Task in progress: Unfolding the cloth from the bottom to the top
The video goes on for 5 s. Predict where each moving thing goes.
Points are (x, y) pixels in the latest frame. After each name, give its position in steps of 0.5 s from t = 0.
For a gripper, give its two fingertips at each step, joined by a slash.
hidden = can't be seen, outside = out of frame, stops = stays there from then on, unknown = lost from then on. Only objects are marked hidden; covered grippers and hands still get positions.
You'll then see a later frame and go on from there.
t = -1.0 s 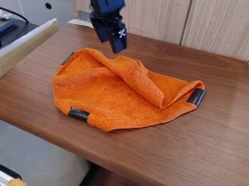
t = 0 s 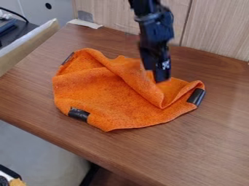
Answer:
orange cloth: (120, 91) (119, 93) (118, 94) (117, 94) (120, 91) (126, 85) (128, 87) stops
black robot gripper: (163, 80)/(151, 69) (158, 86)/(148, 77) (152, 92)/(146, 86) (147, 82)/(143, 78) (150, 60)/(147, 57) (164, 42)/(161, 39) (174, 49)/(170, 46) (177, 53)/(173, 50) (178, 49)/(167, 42) (172, 33)/(159, 26) (159, 25)/(146, 17)

